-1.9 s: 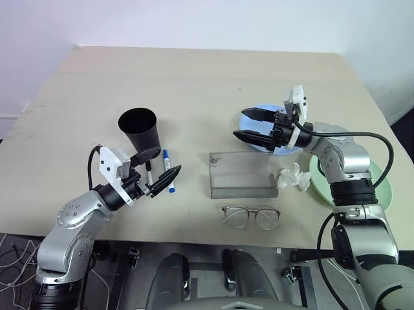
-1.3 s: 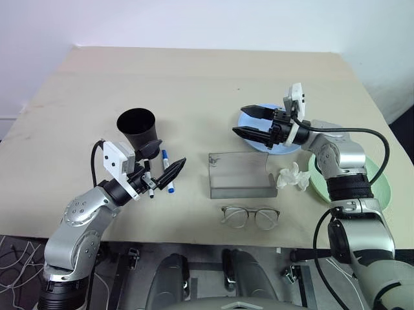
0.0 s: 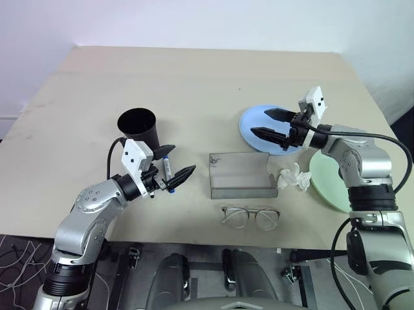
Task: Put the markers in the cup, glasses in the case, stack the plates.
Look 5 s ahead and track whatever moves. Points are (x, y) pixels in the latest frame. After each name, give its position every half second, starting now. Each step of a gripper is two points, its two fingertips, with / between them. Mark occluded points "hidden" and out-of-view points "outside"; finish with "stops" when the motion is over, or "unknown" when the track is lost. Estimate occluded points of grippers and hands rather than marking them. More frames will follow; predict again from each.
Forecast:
green plate: (350, 180) (350, 180) (350, 180) (350, 180) (348, 179) (340, 162) (327, 124) (284, 123) (274, 125) stops
left gripper: (176, 146)/(196, 165) (182, 145)/(201, 166) (189, 144)/(206, 168) (187, 143)/(204, 166) (187, 140)/(203, 164) (188, 138)/(204, 162) (187, 138)/(203, 161) (183, 141)/(199, 164) (180, 144)/(197, 167) (180, 144)/(197, 167) (183, 139)/(199, 162)
right gripper: (264, 112)/(250, 129) (320, 116)/(299, 128) (374, 129)/(347, 135) (377, 157)/(356, 158) (379, 171)/(365, 168) (373, 152)/(369, 148) (365, 111)/(362, 108) (316, 116)/(313, 113) (304, 121)/(302, 118) (299, 125)/(292, 119) (300, 126)/(288, 140)

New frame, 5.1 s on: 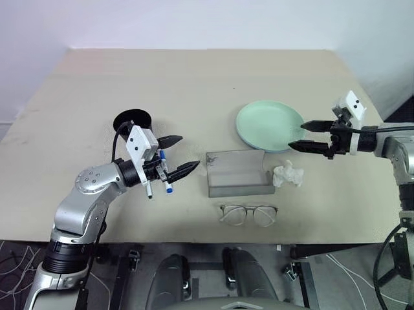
crumpled white tissue: (290, 176) (289, 175) (287, 175) (286, 158) (285, 112) (272, 121) stops
left gripper: (183, 138)/(200, 161) (185, 143)/(200, 168) (185, 149)/(200, 175) (185, 151)/(199, 177) (184, 150)/(199, 176) (183, 150)/(199, 176) (184, 151)/(199, 176) (183, 154)/(198, 180) (184, 158)/(198, 185) (184, 162)/(199, 189) (184, 163)/(199, 189)
right gripper: (300, 127)/(288, 145) (299, 136)/(289, 153) (292, 159)/(286, 173) (292, 154)/(289, 161) (292, 113)/(289, 116) (279, 114)/(272, 122) (270, 132)/(268, 148) (252, 191)/(261, 212) (250, 200)/(257, 222) (248, 209)/(254, 230) (250, 216)/(252, 222)

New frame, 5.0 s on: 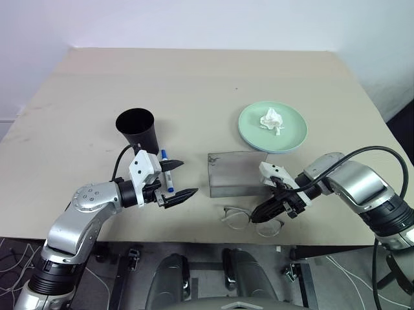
eyeglasses: (253, 222) (259, 209) (247, 168) (245, 176) (245, 183) (245, 184) (245, 185) (245, 186) (245, 186) hidden hidden
gray glasses case: (242, 175) (242, 175) (242, 175) (242, 175) (243, 177) (243, 179) (242, 179) (242, 179) (242, 180) (244, 188) (244, 188)
left gripper: (184, 163)/(199, 189) (184, 163)/(199, 189) (177, 167)/(191, 192) (165, 176)/(181, 202) (166, 171)/(182, 197) (168, 169)/(184, 195) (169, 167)/(184, 193) (169, 165)/(185, 191) (169, 161)/(185, 187) stops
right gripper: (250, 216)/(252, 222) (258, 204)/(260, 209) (246, 163)/(248, 167) (244, 173)/(246, 177) (244, 183)/(246, 186) (242, 181)/(245, 184) (238, 163)/(240, 167) (234, 146)/(235, 149) (234, 145)/(235, 148) (242, 180)/(243, 184) (237, 191)/(239, 194)

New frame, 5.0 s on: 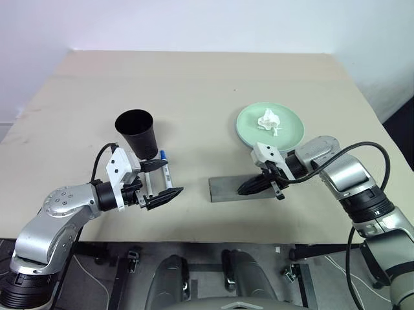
black-capped marker: (149, 179) (149, 179) (149, 179) (149, 179) (149, 179) (149, 179) (147, 179) (136, 179) (115, 168) (84, 112) (90, 84)
left gripper: (168, 161)/(184, 187) (144, 165)/(167, 183) (121, 168)/(151, 179) (106, 175)/(140, 179) (121, 161)/(151, 163) (128, 167)/(155, 168) (129, 174)/(153, 175) (128, 173)/(139, 173) (113, 161)/(117, 161) (82, 106)/(87, 105) (87, 78)/(94, 78)
right gripper: (237, 191)/(239, 194) (235, 165)/(236, 168) (233, 139)/(233, 143) (232, 122)/(231, 134) (234, 120)/(231, 139) (235, 121)/(232, 140) (236, 121)/(232, 140) (236, 120)/(233, 139) (237, 119)/(233, 138) (235, 115)/(232, 135) (239, 112)/(234, 132)

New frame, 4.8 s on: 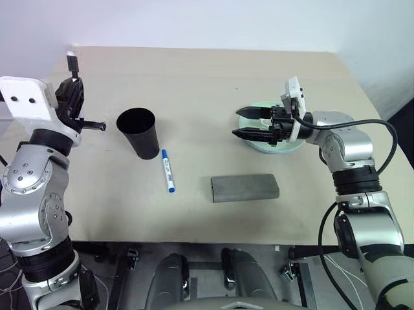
black-capped marker: (75, 84) (111, 85) (127, 111) (144, 142) (144, 142) (144, 142) (144, 142) (144, 142) (144, 142) (144, 142) hidden
blue-capped marker: (168, 171) (168, 171) (168, 171) (168, 171) (168, 171) (168, 171) (168, 171) (168, 171) (165, 171) (163, 172) (167, 157)
left gripper: (72, 79)/(80, 78) (108, 77)/(115, 79) (118, 90)/(130, 94) (118, 90)/(140, 99) (120, 94)/(144, 101) (132, 121)/(156, 127) (144, 149)/(168, 152) (154, 167)/(176, 170) (157, 167)/(171, 169) (160, 167)/(166, 169) (165, 152)/(170, 154)
right gripper: (235, 112)/(232, 132) (243, 112)/(238, 132) (246, 113)/(240, 133) (247, 114)/(241, 134) (245, 111)/(239, 130) (244, 113)/(239, 132) (243, 115)/(238, 134) stops

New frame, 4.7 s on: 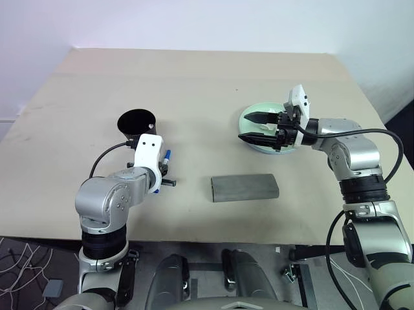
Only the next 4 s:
blue-capped marker: (162, 172) (169, 147) (176, 123) (158, 99) (136, 93) (126, 91) (125, 95) (130, 126) (131, 134)
left gripper: (160, 167)/(165, 169) (168, 142)/(174, 144) (175, 117)/(183, 120) (156, 93)/(164, 96) (134, 87)/(142, 89) (123, 85)/(131, 87) (122, 90)/(129, 91) (115, 90)/(137, 96) (114, 89)/(146, 98)
right gripper: (243, 116)/(238, 136) (241, 117)/(236, 136) (239, 117)/(235, 137) (237, 117)/(233, 137) (235, 116)/(231, 137) (234, 112)/(231, 133) (235, 107)/(232, 129) stops

